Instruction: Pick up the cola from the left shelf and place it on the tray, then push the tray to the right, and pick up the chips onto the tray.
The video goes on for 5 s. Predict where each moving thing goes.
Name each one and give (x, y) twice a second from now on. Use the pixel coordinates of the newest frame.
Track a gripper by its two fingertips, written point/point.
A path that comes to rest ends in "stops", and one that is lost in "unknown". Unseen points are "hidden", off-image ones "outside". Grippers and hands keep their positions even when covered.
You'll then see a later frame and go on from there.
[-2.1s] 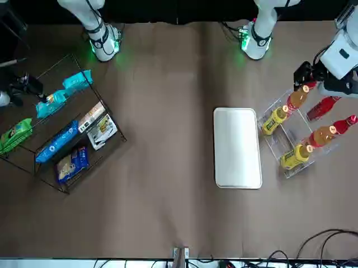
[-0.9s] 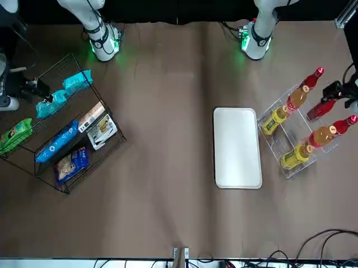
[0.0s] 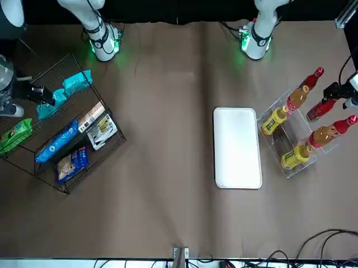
red cola bottle: (322, 108) (322, 108) (322, 107) (326, 103) (322, 99) (291, 105) (263, 122) (247, 138) stops
teal chips bag: (51, 104) (51, 103) (50, 102) (46, 100) (51, 95) (68, 93) (88, 101) (110, 113) (125, 119) (125, 123) (126, 127)
left gripper: (53, 106)/(56, 99) (49, 107)/(52, 98) (46, 106)/(49, 96) (43, 103)/(46, 93) (47, 98)/(50, 87) (64, 97)/(67, 85) (86, 104)/(88, 92) (108, 114)/(110, 103) (124, 120)/(126, 109) (124, 123)/(127, 113) (125, 128)/(128, 119)
right gripper: (323, 97)/(328, 103) (326, 96)/(337, 103) (328, 94)/(338, 101) (334, 89)/(341, 95) (330, 83)/(337, 89) (295, 93)/(302, 98) (264, 114)/(270, 119) (246, 132)/(250, 138) (244, 135)/(249, 142) (254, 138)/(259, 145) (259, 147)/(262, 151)

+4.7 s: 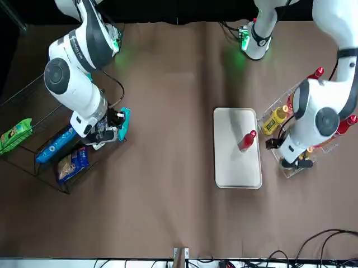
red cola bottle: (247, 141) (247, 141) (247, 141) (226, 136) (206, 132) (186, 127) (180, 127) stops
white rectangular tray: (237, 148) (237, 148) (237, 148) (218, 144) (199, 140) (179, 137) (174, 135) stops
teal chips bag: (123, 124) (128, 130) (134, 135) (140, 136) (146, 138) (153, 139) (159, 140) stops
left gripper: (123, 125)/(125, 115) (128, 132)/(130, 123) (135, 137)/(138, 130) (141, 138)/(144, 131) (148, 139)/(149, 132) (155, 140)/(157, 133) (162, 139)/(163, 133) (162, 139)/(164, 132) (145, 140)/(146, 132) (109, 136)/(110, 125) (74, 118)/(76, 105)
right gripper: (266, 142)/(270, 148) (254, 150)/(257, 154) (252, 149)/(255, 153) (232, 144)/(235, 148) (212, 139)/(215, 143) (192, 134)/(195, 138) (204, 149)/(207, 155) (233, 150)/(237, 157) (269, 115)/(273, 123) (284, 92)/(287, 99) (288, 91)/(291, 97)

